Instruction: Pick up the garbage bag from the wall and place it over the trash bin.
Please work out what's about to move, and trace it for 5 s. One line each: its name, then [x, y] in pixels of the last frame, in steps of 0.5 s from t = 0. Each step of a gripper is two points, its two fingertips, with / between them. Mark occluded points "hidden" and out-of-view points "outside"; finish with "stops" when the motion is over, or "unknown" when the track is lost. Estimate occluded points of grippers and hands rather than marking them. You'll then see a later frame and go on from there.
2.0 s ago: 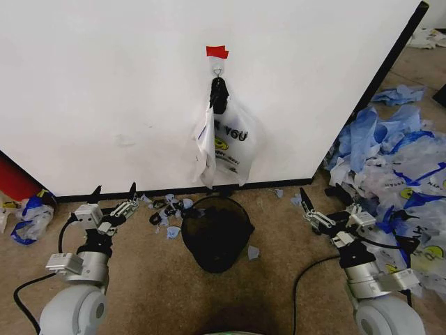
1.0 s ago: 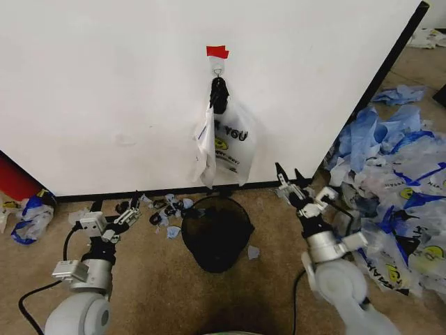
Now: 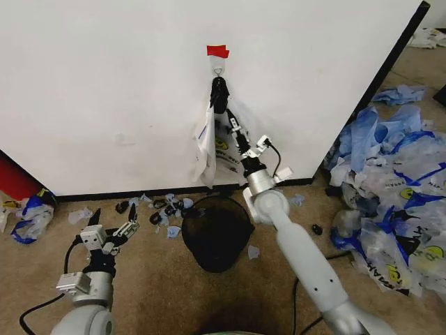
robot's left gripper: [100, 209]/[132, 204] [96, 214]/[129, 208] [93, 218]/[126, 211] [96, 218]/[128, 211] [97, 219]/[129, 212] [97, 220]/[129, 213] [96, 222]/[128, 214] [97, 221]/[129, 214] [96, 222]/[128, 215] [97, 220]/[129, 213] [100, 219]/[131, 212]
robot's right gripper: [234, 122]/[231, 110] [222, 119]/[218, 107] [220, 110]/[217, 99] [220, 111]/[217, 100] [223, 109]/[220, 99] [221, 105]/[219, 98] [221, 102]/[220, 100] [221, 104]/[221, 104] [221, 106]/[221, 106] [232, 115]/[232, 115] [237, 135]/[237, 135]

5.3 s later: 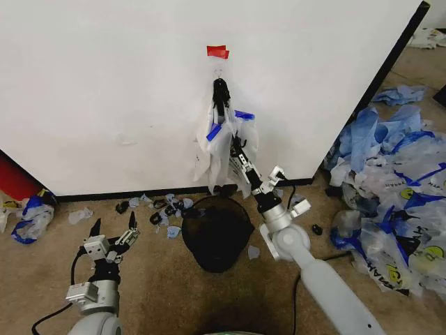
white plastic bag with blue handles: [226, 146] [227, 145] [229, 144] [229, 148] [231, 153] [235, 157] [240, 160] [245, 163] [250, 168] stops
robot's right gripper: [238, 147]/[238, 147] [245, 159]/[245, 159] [250, 171]/[250, 171] [250, 184]/[250, 184] [253, 197]/[253, 198] [257, 210]/[257, 210] [263, 223]/[263, 223] [271, 235]/[271, 235] [276, 242]/[276, 242] [276, 247]/[276, 247] [276, 253]/[275, 253]

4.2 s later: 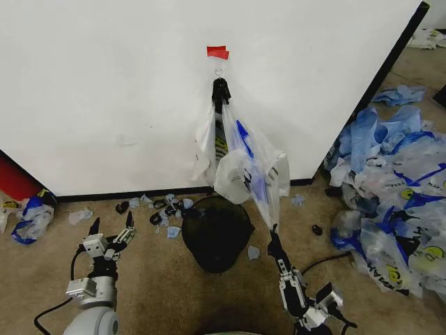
white plastic bag with blue handles: [252, 170] [253, 170] [253, 170] [240, 160] [230, 153] [226, 153] [224, 155] [222, 157] stops
robot's left gripper: [98, 218]/[128, 212] [98, 220]/[128, 213] [99, 221]/[129, 215] [101, 222]/[130, 216] [102, 211]/[133, 205] [126, 183]/[157, 181] [146, 169]/[175, 172] [168, 142]/[190, 144] [173, 146]/[191, 139] [184, 144]/[196, 127] [212, 152]/[225, 135]
robot's right gripper: [278, 245]/[278, 245] [276, 249]/[276, 249] [275, 251]/[275, 251] [268, 210]/[268, 210] [257, 198]/[257, 198] [246, 204]/[246, 204] [238, 211]/[238, 211] [228, 217]/[228, 217] [217, 221]/[217, 221] [215, 223]/[215, 223] [220, 222]/[220, 222]

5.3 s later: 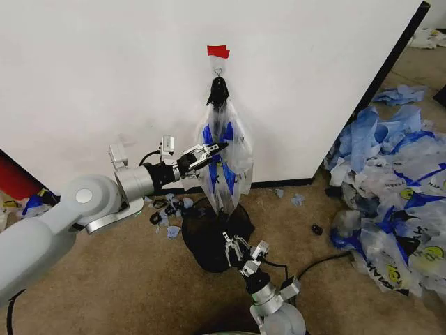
white plastic bag with blue handles: [220, 160] [222, 160] [224, 160] [226, 160] [227, 160] [228, 160] [231, 161] [234, 162] [232, 162] [229, 161] [229, 162]
robot's left gripper: [212, 159]/[225, 143] [207, 160]/[220, 147] [204, 163]/[217, 151] [216, 160]/[229, 147] [209, 167]/[223, 156] [210, 166]/[223, 155] [213, 167]/[227, 156] [220, 169]/[234, 158] [220, 166]/[227, 161] [209, 174]/[222, 164] [208, 177]/[222, 167]

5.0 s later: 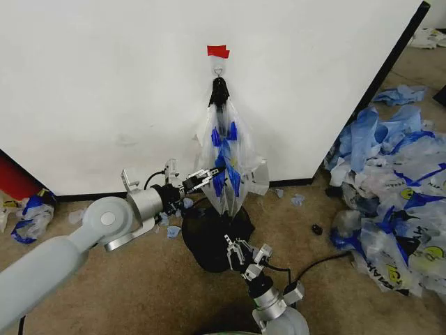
white plastic bag with blue handles: [229, 162] [231, 162] [231, 162] [231, 162] [231, 162] [231, 162] [231, 162] [231, 162] [228, 161] [224, 159] [219, 157]
robot's left gripper: [208, 177]/[222, 167] [214, 174]/[229, 164] [216, 173]/[231, 163] [213, 176]/[227, 167] [219, 174]/[228, 168] [218, 177]/[227, 171] [219, 177]/[226, 172] [220, 178]/[224, 175] [217, 171]/[217, 171] [202, 166]/[202, 166] [197, 156]/[197, 156]

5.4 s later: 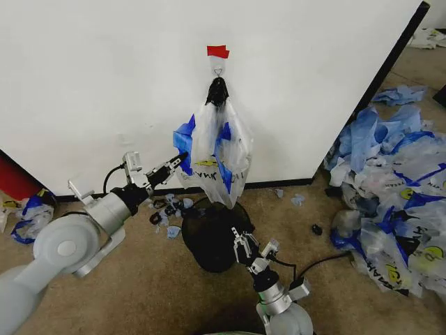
robot's left gripper: [185, 153]/[186, 153] [182, 158]/[182, 158] [182, 159]/[182, 159] [182, 161]/[182, 161] [183, 161]/[183, 161] [184, 162]/[184, 162] [183, 165]/[183, 165] [188, 159]/[188, 159] [187, 157]/[187, 157] [185, 160]/[185, 160] [184, 160]/[184, 160]
robot's right gripper: [231, 217]/[231, 217] [232, 217]/[232, 217] [230, 217]/[229, 218] [250, 199]/[241, 209] [255, 199]/[243, 213] [245, 230]/[232, 240] [254, 235]/[239, 241] [265, 190]/[251, 197] [258, 162]/[242, 164] [229, 158]/[213, 159] [229, 161]/[212, 163]

